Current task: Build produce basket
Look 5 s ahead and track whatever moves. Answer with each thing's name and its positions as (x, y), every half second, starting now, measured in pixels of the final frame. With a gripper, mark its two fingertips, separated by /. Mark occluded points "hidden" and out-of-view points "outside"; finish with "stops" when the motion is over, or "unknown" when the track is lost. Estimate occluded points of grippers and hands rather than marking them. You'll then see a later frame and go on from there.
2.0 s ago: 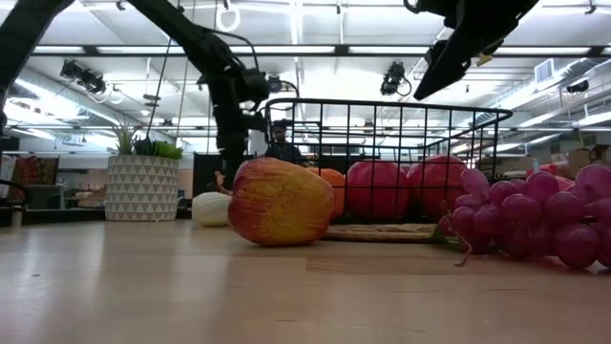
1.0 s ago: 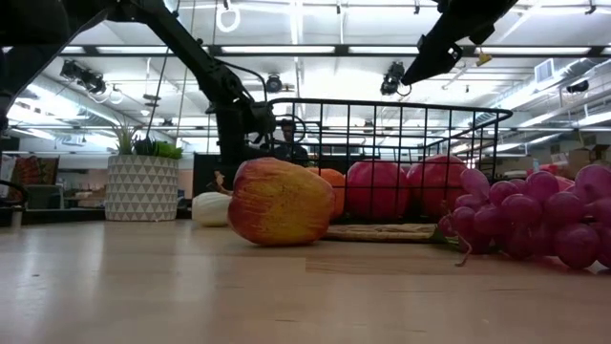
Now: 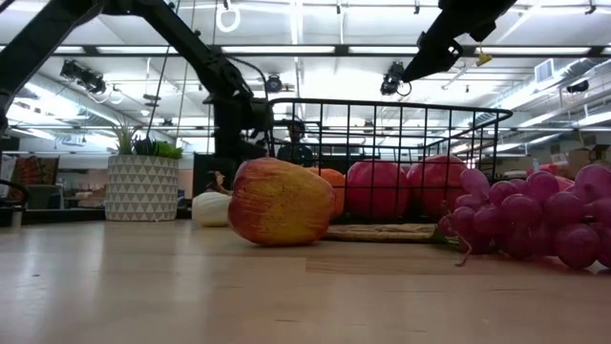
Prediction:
red mango: hidden (238, 149) (258, 94) (285, 41) (308, 10) (323, 11) (345, 14) (322, 7) (305, 1) (323, 18) (353, 58)
robot's left gripper: (234, 197)/(228, 203) (235, 153)/(232, 156) (263, 89)/(257, 81) (294, 32)/(264, 37) outside/(289, 4) outside/(296, 26) outside/(329, 25) outside outside (331, 9)/outside (347, 73)/(352, 39)
robot's right gripper: (420, 47)/(402, 80) (420, 45)/(402, 79) (423, 44)/(402, 78) (427, 51)/(402, 79) (433, 64)/(404, 85) (439, 69)/(408, 89) (436, 72)/(408, 90) (434, 71)/(408, 90) (433, 70)/(407, 90) (432, 69)/(406, 89) (444, 23)/(425, 52)

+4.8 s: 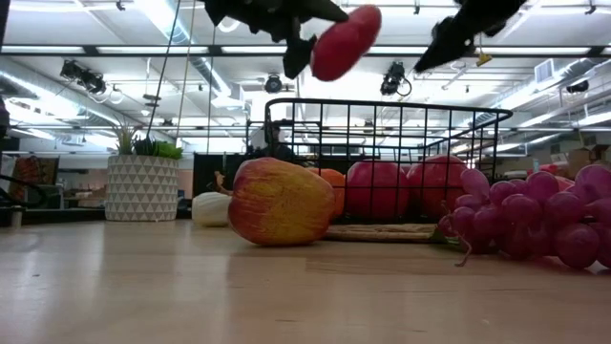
red mango: (346, 43) (365, 79) (348, 132) (343, 140) (344, 161) stops
robot's left gripper: (343, 55)/(344, 19) (357, 87)/(364, 61) (340, 136)/(349, 120) (337, 139)/(346, 121) (335, 108)/(339, 85) (259, 116)/(262, 109) (227, 168)/(230, 169) (233, 201)/(231, 209) (224, 214)/(221, 221) (219, 213)/(217, 216) (260, 134)/(261, 133)
robot's right gripper: (433, 51)/(415, 73) (456, 14)/(435, 45) (455, 21)/(434, 49) (454, 24)/(432, 52) (453, 25)/(432, 53) (446, 11)/(425, 39) (446, 11)/(425, 39) (441, 12)/(421, 40) stops

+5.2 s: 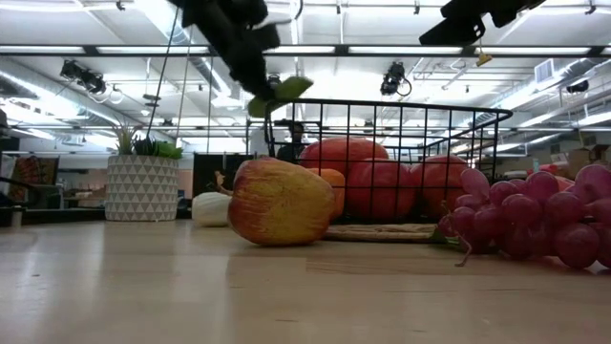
green cucumber: (280, 97) (298, 47) (312, 16) (318, 14) (325, 11) (300, 3) (323, 18) (337, 51) (338, 61) (335, 121) (318, 163)
robot's left gripper: (277, 104)/(278, 102) (316, 48)/(306, 50) (324, 16)/(308, 38) outside/(326, 19) (337, 5)/(323, 18) outside (329, 23)/(318, 8) (335, 64)/(334, 47) (335, 65)/(333, 48) (332, 112)/(336, 98) (319, 124)/(325, 111)

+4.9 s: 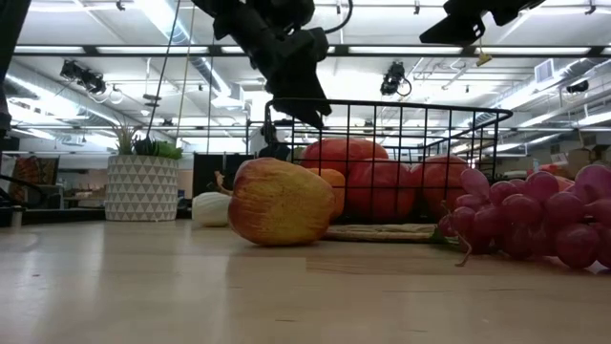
robot's left gripper: (321, 126)/(329, 112) (317, 69)/(301, 49) (300, 26)/outside (181, 90)/(145, 51) (163, 179)/(146, 156) (199, 195)/(197, 190) (214, 193)/(213, 192) (220, 213)/(220, 215) (219, 216)/(219, 216) (212, 218)/(210, 218) (215, 215)/(214, 215)
robot's right gripper: (442, 11)/(420, 41) (443, 13)/(421, 42) (441, 7)/(419, 38) outside/(415, 30) outside/(414, 26) outside/(417, 22) outside/(415, 25) stops

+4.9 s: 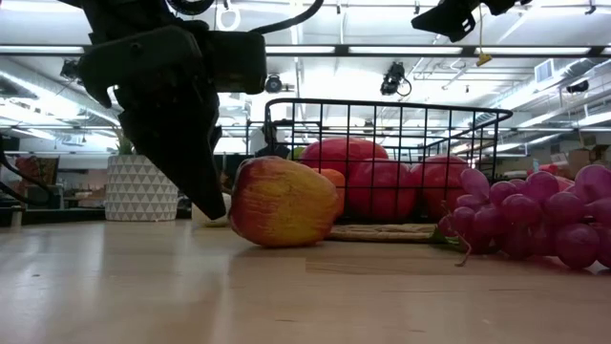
red-yellow apple: (284, 202) (284, 202) (284, 202) (283, 201) (269, 196) (273, 200) (277, 202) (278, 202) (279, 202) (282, 195) (295, 121)
robot's left gripper: (218, 214)/(217, 213) (218, 197)/(217, 195) (225, 191)/(225, 190) (230, 189)/(230, 189) (228, 163)/(228, 163) (225, 165)/(225, 159) (217, 180)/(216, 175) (214, 201)/(214, 199) (217, 200)/(219, 199) (225, 184)/(225, 184) (238, 111)/(237, 111)

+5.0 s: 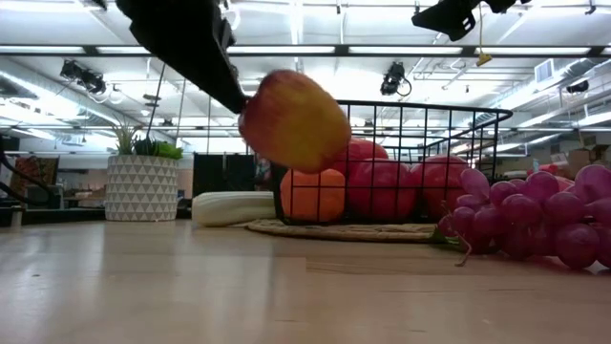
red-yellow apple: (295, 121) (299, 90) (303, 59) (352, 32) (385, 37) (380, 65) (361, 101) (346, 133) (344, 140) stops
robot's left gripper: (238, 111)/(237, 111) (251, 63)/(248, 68) (280, 44)/(279, 46) (329, 9)/(328, 11) (355, 36)/(355, 37) (340, 77)/(340, 77) (321, 94)/(321, 93) (307, 118)/(309, 112) (242, 65)/(236, 44) outside outside
robot's right gripper: outside/(413, 22) outside/(413, 22) outside/(413, 23) outside/(413, 23) outside/(412, 21) outside/(412, 21) outside/(412, 21) outside/(408, 10) outside/(406, 6) outside outside

